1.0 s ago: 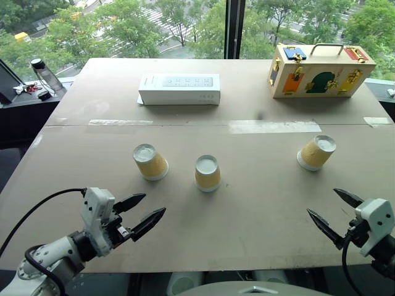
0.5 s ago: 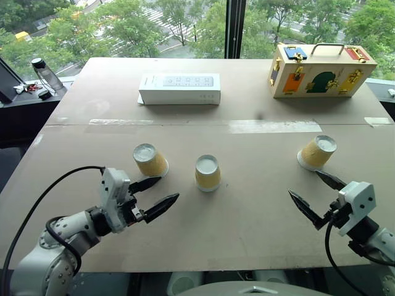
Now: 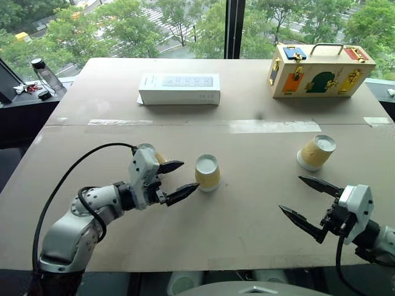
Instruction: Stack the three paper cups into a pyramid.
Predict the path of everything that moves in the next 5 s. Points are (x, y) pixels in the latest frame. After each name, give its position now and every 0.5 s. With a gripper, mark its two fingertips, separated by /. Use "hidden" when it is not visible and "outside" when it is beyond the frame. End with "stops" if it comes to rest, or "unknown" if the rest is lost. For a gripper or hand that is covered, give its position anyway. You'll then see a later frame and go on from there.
yellow paper cup: (207, 173) (207, 171) (222, 159) (226, 157) stops
yellow paper cup: (316, 153) (316, 153) (316, 153) (316, 153) (316, 153) (315, 148) (301, 147) (284, 148) (260, 155) (254, 160) (252, 160)
left gripper: (184, 163)/(200, 183) (201, 156)/(215, 173) (218, 144)/(230, 159) (222, 141)/(238, 162) (202, 164)/(212, 189) (199, 178)/(207, 209) (193, 179)/(202, 210) (186, 181)/(197, 210) (174, 186)/(186, 214) (166, 192)/(178, 218) (161, 189)/(176, 213)
right gripper: (298, 176)/(278, 205) (306, 191)/(285, 218) (312, 186)/(287, 211) (323, 179)/(293, 198) (346, 150)/(312, 158) (331, 145)/(310, 149) (314, 139)/(296, 146) (297, 136)/(279, 146) (271, 139)/(255, 153) (260, 145)/(248, 159) (258, 144)/(240, 165)

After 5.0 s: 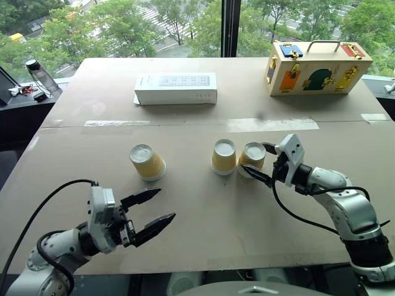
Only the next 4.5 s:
yellow paper cup: (151, 162) (151, 162) (154, 158) (159, 154) (189, 134) (243, 120) (249, 130) (255, 136) (251, 136) (252, 138)
left gripper: (161, 189)/(176, 213) (133, 166)/(151, 181) (140, 155)/(157, 169) (151, 143)/(167, 157) (181, 122)/(194, 131) (242, 103)/(251, 118) (248, 113)/(257, 129) (256, 120)/(262, 137) (243, 107)/(253, 131) (189, 125)/(202, 144)
right gripper: (258, 144)/(240, 165) (280, 143)/(267, 175) (283, 168)/(275, 208) (285, 168)/(275, 206) (300, 165)/(285, 200) (348, 153)/(330, 187) (346, 156)/(337, 196) (352, 168)/(339, 204) (353, 167)/(339, 203) (351, 162)/(335, 192)

